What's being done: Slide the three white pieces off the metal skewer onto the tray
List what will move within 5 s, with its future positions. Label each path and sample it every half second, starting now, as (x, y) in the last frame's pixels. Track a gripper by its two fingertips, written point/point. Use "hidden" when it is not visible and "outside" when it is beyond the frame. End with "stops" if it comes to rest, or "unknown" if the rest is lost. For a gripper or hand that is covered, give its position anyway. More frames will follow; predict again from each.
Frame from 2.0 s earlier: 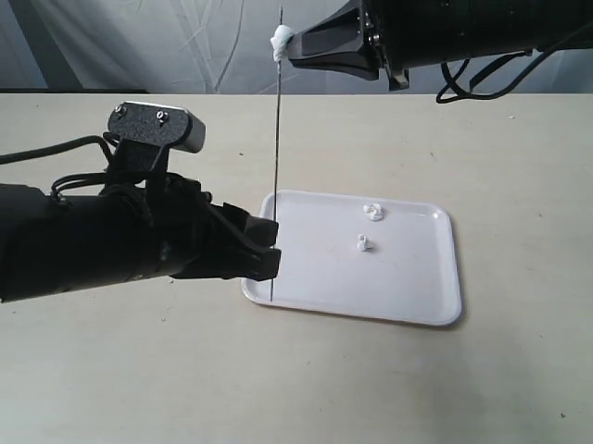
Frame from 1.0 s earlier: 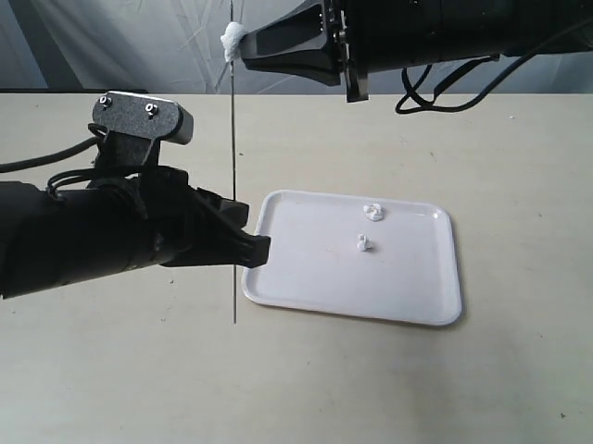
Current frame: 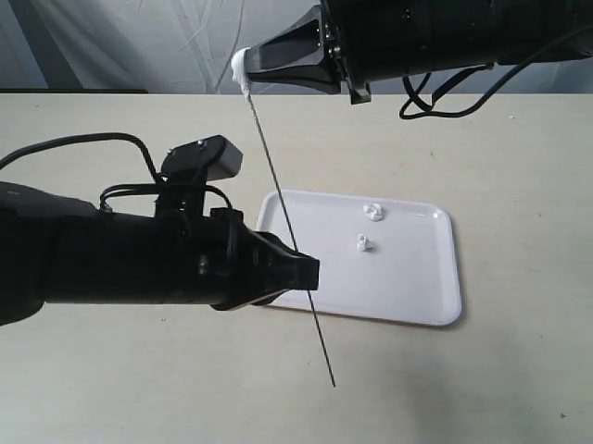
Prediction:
metal skewer: (287, 219) (298, 244) (309, 269) (307, 298) (296, 296) (283, 261) (300, 239) (312, 243) (318, 257) stops
soft white piece: (241, 67) (244, 47) (247, 28) (300, 68) (355, 198) (368, 231) stops
robot's left gripper: (317, 280)/(319, 280) (319, 302)/(321, 302) (333, 337)/(335, 337) (332, 378)/(333, 379) (318, 382)/(320, 383) (299, 289)/(301, 288) (331, 268)/(333, 267) (323, 272)/(325, 270) (306, 273)/(307, 272) (243, 228)/(243, 228) (152, 183)/(153, 183)
robot's right gripper: (241, 59)/(242, 60) (250, 61)/(250, 61) (250, 14)/(251, 15) (290, 50)/(290, 51) (360, 167)/(378, 161) (347, 196)/(373, 190) (367, 215)/(393, 208) (381, 213)/(408, 205) (379, 205)/(406, 197) (383, 162)/(410, 150) (434, 98)/(463, 94)

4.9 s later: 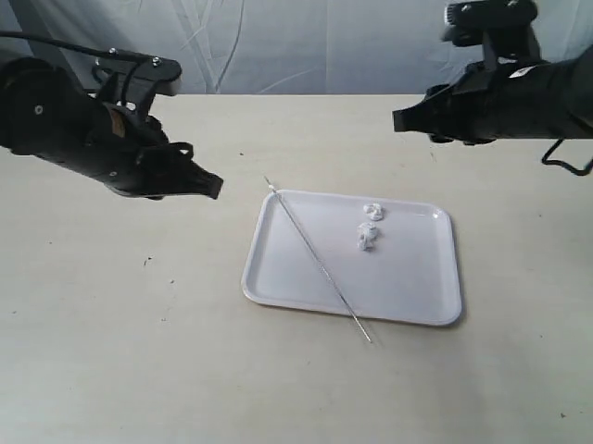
robot's left gripper: (183, 187)/(184, 187) (83, 160)/(83, 160) outside outside outside outside outside outside outside outside outside
robot's right gripper: (413, 117)/(444, 112) (535, 57)/(535, 56) (581, 66)/(581, 66) outside outside outside outside outside outside outside outside

